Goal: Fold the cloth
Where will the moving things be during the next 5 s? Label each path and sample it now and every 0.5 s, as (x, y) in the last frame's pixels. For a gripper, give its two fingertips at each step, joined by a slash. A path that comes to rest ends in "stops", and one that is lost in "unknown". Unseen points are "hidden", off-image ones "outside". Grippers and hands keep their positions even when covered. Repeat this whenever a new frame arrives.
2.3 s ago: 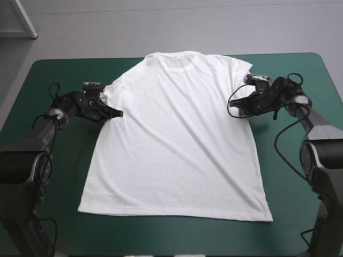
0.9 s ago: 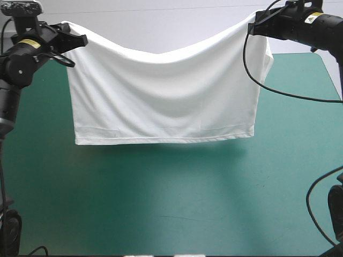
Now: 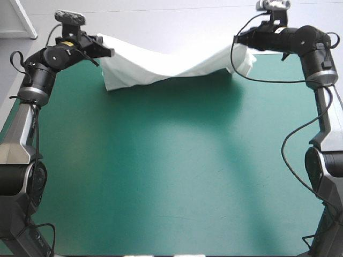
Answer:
white T-shirt: (174, 64) (173, 107) (173, 136) (174, 145) stops
left gripper: (103, 49)/(101, 47) (99, 128)/(97, 126) (91, 168)/(87, 165) (95, 175)/(84, 167) (92, 145)/(81, 134) (88, 112)/(79, 98) (90, 113)/(80, 100) stops
right gripper: (241, 42)/(242, 40) (248, 120)/(249, 118) (249, 164)/(252, 160) (243, 171)/(252, 163) (248, 152)/(253, 139) (256, 130)/(256, 115) (262, 137)/(261, 125) (259, 145)/(258, 134) (259, 145)/(260, 141) (254, 134)/(255, 132) (225, 138)/(226, 136)

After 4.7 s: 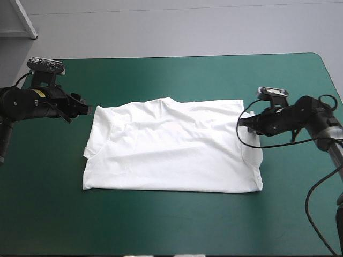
white T-shirt: (173, 147) (172, 147) (171, 147) (170, 147) (170, 147) (170, 147) (170, 147) (170, 147) (171, 137) (171, 127) (171, 120)
left gripper: (90, 114)/(80, 101) (90, 115)/(80, 102) (89, 123)/(79, 110) (92, 144)/(81, 132) (96, 179)/(85, 170) (95, 184)/(89, 178) (94, 182)/(92, 180) (94, 181)/(92, 180) (95, 155)/(93, 154) (96, 129)/(94, 128) (99, 111)/(97, 110)
right gripper: (248, 129)/(249, 127) (211, 144)/(212, 142) (214, 153)/(220, 146) (239, 185)/(243, 169) (247, 189)/(251, 171) (244, 187)/(252, 176) (242, 186)/(251, 181) (245, 185)/(248, 184) (243, 153)/(245, 152) (240, 122)/(242, 120) (234, 102)/(236, 100)

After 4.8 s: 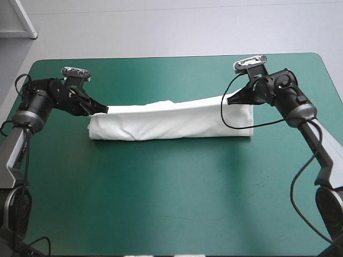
white T-shirt: (171, 120) (171, 119) (170, 119) (170, 119) (170, 119) (170, 119) (170, 119) (170, 119) (166, 117) (160, 112) (151, 110)
left gripper: (97, 113)/(95, 112) (102, 108)/(100, 106) (108, 103)/(101, 95) (130, 98)/(121, 89) (164, 116)/(162, 114) (168, 126)/(166, 124) (168, 126)/(166, 124) (168, 126)/(166, 124) (166, 124)/(164, 123) (161, 120)/(159, 119) (145, 117)/(142, 116)
right gripper: (238, 102)/(240, 101) (228, 100)/(230, 99) (225, 101)/(230, 93) (242, 102)/(247, 90) (262, 113)/(263, 101) (253, 117)/(253, 106) (244, 124)/(238, 114) (234, 122)/(229, 115) (219, 114)/(219, 111) (202, 99)/(203, 95) (178, 90)/(179, 87)

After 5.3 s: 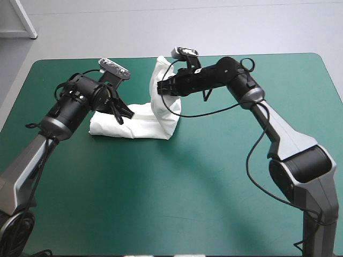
white T-shirt: (144, 110) (131, 114) (128, 118) (128, 118) (128, 118) (128, 117) (140, 114) (211, 99) (261, 88) stops
left gripper: (125, 117)/(123, 115) (108, 122)/(106, 121) (102, 122)/(99, 121) (93, 121)/(91, 119) (93, 121)/(91, 119) (93, 121)/(91, 120) (93, 122)/(91, 120) (90, 122)/(87, 121) (87, 128)/(84, 123) (87, 147)/(80, 130) (86, 166)/(76, 137)
right gripper: (159, 91)/(159, 88) (110, 102)/(110, 100) (121, 105)/(117, 98) (151, 94)/(148, 83) (155, 120)/(152, 108) (154, 120)/(153, 113) (166, 114)/(166, 111) (237, 101)/(237, 98) (284, 99)/(286, 94) (274, 125)/(282, 113) (265, 151)/(277, 132)

